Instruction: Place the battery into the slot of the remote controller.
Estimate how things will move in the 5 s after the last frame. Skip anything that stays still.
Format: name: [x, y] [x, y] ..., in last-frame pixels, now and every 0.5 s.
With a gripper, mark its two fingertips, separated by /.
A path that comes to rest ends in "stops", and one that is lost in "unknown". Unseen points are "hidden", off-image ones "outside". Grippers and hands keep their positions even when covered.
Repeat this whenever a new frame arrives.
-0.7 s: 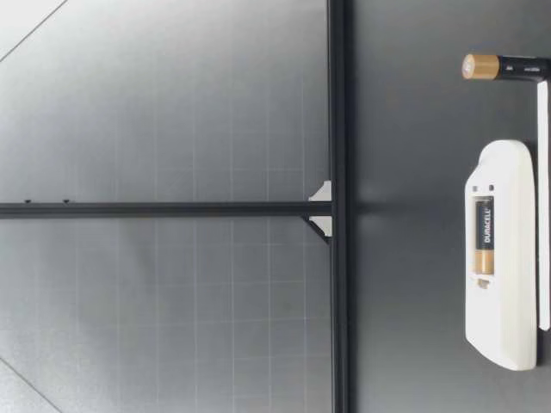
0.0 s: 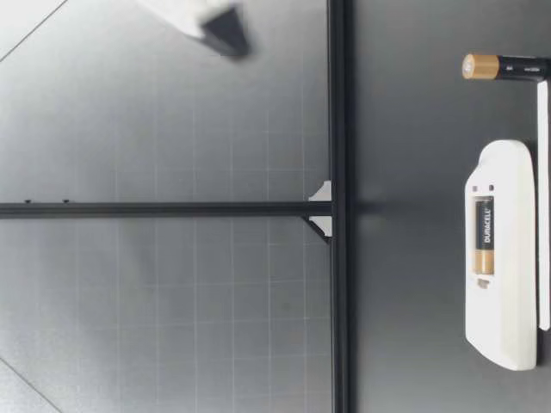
black and copper AA battery: [506, 68] [506, 68] [506, 68] [506, 68] [506, 68] [466, 91] [415, 119] [365, 147] [394, 170] [423, 192] [450, 211]
robot's left gripper: outside outside outside outside outside outside outside [334, 366]/[334, 366] [427, 337]/[427, 337] [464, 341]/[464, 341] [468, 332]/[468, 332]
robot's right gripper: [228, 59]/[228, 59] [340, 73]/[340, 73] [394, 65]/[370, 78] [446, 70]/[408, 86] [480, 70]/[438, 85] [468, 79]/[450, 86] [426, 93]/[414, 97] [336, 134]/[329, 136] [368, 162]/[360, 162] [396, 184]/[387, 183] [421, 198]/[410, 196]

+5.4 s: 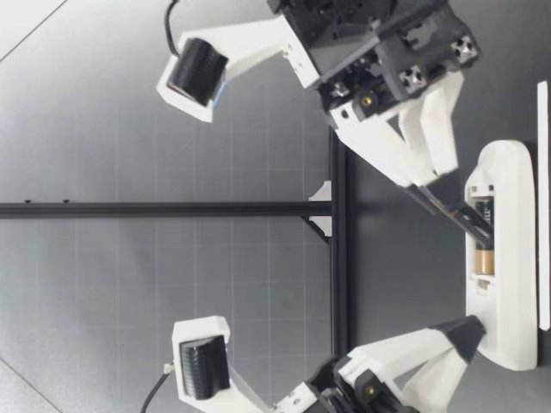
black and copper AA battery: [462, 217] [479, 229] [483, 231] [487, 228] [486, 229] [486, 230] [486, 232] [488, 235] stops
robot's left gripper: [468, 333]/[468, 333] [469, 333]/[469, 333] [469, 334]/[469, 334] [469, 334]/[469, 334] [469, 335]/[469, 335] [470, 336]/[470, 336] [470, 335]/[470, 335] [471, 336]/[471, 336] [464, 326]/[464, 326] [455, 252]/[455, 252] [479, 219]/[479, 219]
robot's right gripper: [434, 203]/[423, 201] [458, 210]/[446, 208] [471, 212]/[452, 209] [405, 222]/[394, 203] [378, 175]/[398, 160] [427, 172]/[431, 168] [443, 184]/[447, 180] [459, 197]/[462, 192] [448, 174]/[451, 169] [392, 144]/[394, 141] [397, 137]/[399, 134]

